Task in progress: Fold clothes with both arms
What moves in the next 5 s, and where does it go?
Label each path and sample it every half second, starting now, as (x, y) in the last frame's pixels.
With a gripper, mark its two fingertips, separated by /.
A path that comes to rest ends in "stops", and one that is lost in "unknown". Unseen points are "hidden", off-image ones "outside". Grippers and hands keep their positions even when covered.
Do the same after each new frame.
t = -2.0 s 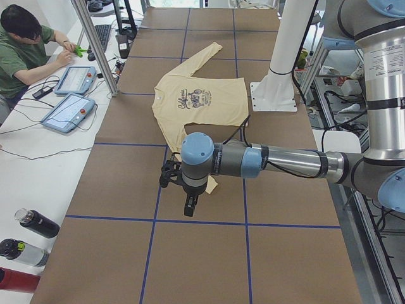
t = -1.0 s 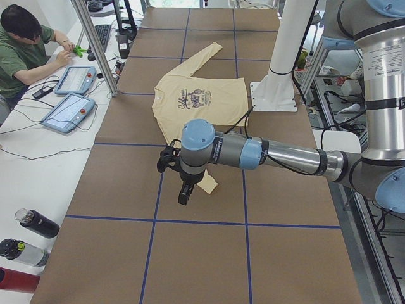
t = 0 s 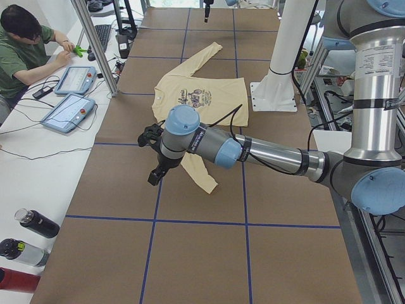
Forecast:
robot's right gripper: (206, 22)/(206, 18) (209, 34)/(210, 29) (211, 40)/(212, 36) (212, 42)/(212, 39) (213, 43)/(213, 41) (214, 44)/(214, 42) (214, 45)/(214, 43) (214, 45)/(214, 45) (206, 44)/(206, 44) (189, 46)/(189, 46) (172, 50)/(172, 50)

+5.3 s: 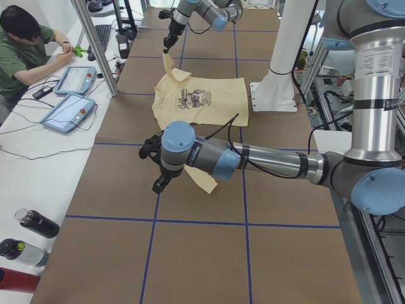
robot's left gripper: (161, 189)/(175, 171) (160, 191)/(175, 173) (161, 190)/(175, 171) (160, 185)/(176, 168) (162, 173)/(180, 159) (176, 175)/(192, 163) (189, 181)/(203, 169) (199, 184)/(212, 172) (202, 187)/(215, 176) (206, 187)/(218, 178) (210, 187)/(218, 181)
robot's right gripper: (165, 54)/(165, 54) (165, 80)/(165, 80) (159, 90)/(164, 87) (151, 77)/(159, 71) (163, 60)/(168, 53) (177, 42)/(178, 35) (191, 31)/(189, 24) (195, 28)/(193, 23) stops

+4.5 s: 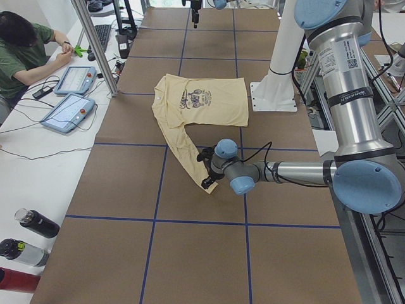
yellow long-sleeve shirt: (195, 110) (195, 110) (195, 110) (195, 110) (195, 108) (196, 105) (197, 103) stops
robot's left gripper: (206, 187)/(218, 178) (210, 187)/(218, 181) (212, 185)/(214, 184) (210, 172)/(210, 172) (193, 143)/(194, 143) (183, 99)/(183, 99) (177, 65)/(177, 65) (183, 63)/(183, 63) (184, 63)/(185, 57) (185, 68)/(189, 59) (190, 87)/(197, 78)

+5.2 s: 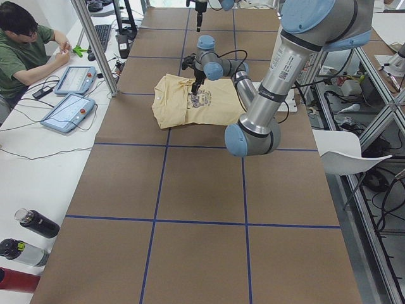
robot's left gripper: (195, 95)/(202, 85) (206, 111)/(212, 99) (225, 125)/(228, 111) (238, 126)/(239, 115) (241, 125)/(242, 119) (241, 125)/(242, 121) (242, 125)/(242, 121) (245, 127)/(245, 123) (245, 126)/(245, 124) (246, 124)/(246, 124) (246, 123)/(246, 123)
robot's right gripper: (198, 32)/(198, 27) (211, 46)/(213, 41) (223, 57)/(225, 52) (225, 59)/(226, 53) (225, 59)/(226, 53) (225, 59)/(226, 54) (225, 59)/(227, 54) (226, 60)/(227, 54) (226, 60)/(228, 54) (228, 62)/(230, 56) (237, 69)/(239, 63)

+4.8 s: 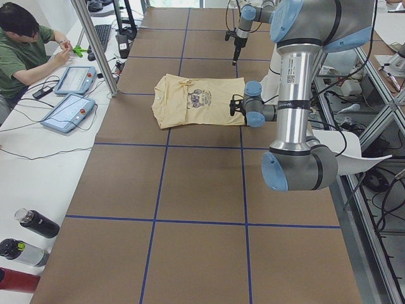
robot's right gripper: (233, 65)/(235, 59) (239, 74)/(241, 69) (241, 76)/(242, 73) (243, 77)/(243, 75) (243, 79)/(244, 77) stops

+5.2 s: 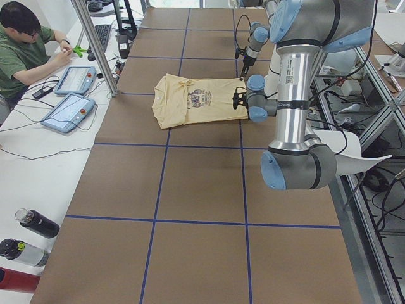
yellow long-sleeve shirt: (198, 100) (198, 100) (205, 97) (213, 96) (213, 99) (213, 102) (211, 103) (209, 104) stops
robot's left gripper: (249, 116)/(249, 116) (249, 115)/(249, 115) (254, 104)/(254, 104) (269, 78)/(269, 78) (252, 85)/(252, 84) (221, 92)/(221, 92) (212, 93)/(212, 93) (202, 109)/(202, 109) (196, 117)/(196, 117) (192, 118)/(192, 118) (191, 121)/(194, 115)
robot's right gripper: (241, 80)/(241, 79) (240, 80)/(240, 79) (235, 66)/(236, 66) (248, 44)/(248, 43) (234, 55)/(234, 55) (205, 60)/(206, 60) (193, 61)/(194, 60) (186, 74)/(187, 74) (184, 76)/(184, 76) (181, 73)/(182, 73) (180, 74)/(183, 72)

